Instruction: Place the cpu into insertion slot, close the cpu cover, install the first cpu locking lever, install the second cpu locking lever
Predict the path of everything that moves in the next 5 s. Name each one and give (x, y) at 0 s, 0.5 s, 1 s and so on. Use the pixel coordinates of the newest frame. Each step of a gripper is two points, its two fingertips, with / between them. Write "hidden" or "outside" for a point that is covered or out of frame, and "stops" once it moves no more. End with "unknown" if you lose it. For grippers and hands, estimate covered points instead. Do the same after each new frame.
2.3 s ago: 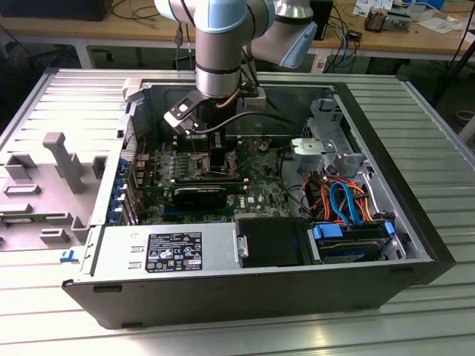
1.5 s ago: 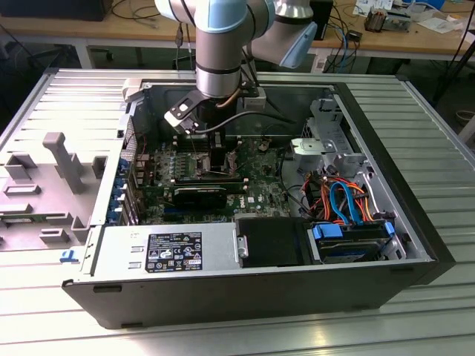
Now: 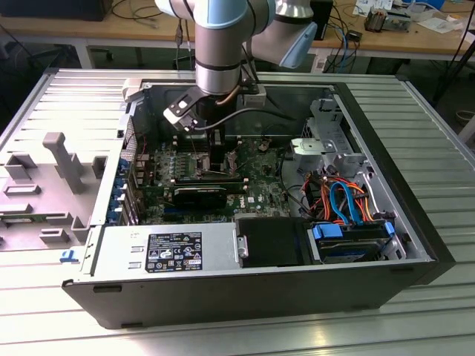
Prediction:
gripper: (215, 170)/(214, 154) (215, 166)/(214, 150) (215, 162)/(214, 146) (215, 159)/(214, 151) (214, 159)/(214, 159) (215, 161)/(215, 161) (216, 162)/(216, 162) (217, 158)/(217, 158) (218, 156)/(218, 155) (219, 147)/(219, 146) (219, 145)/(219, 145)

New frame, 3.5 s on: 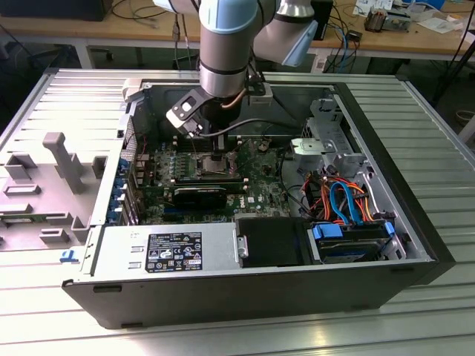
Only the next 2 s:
gripper: (217, 158)/(217, 158) (218, 156)/(218, 155) (219, 147)/(219, 146) stops

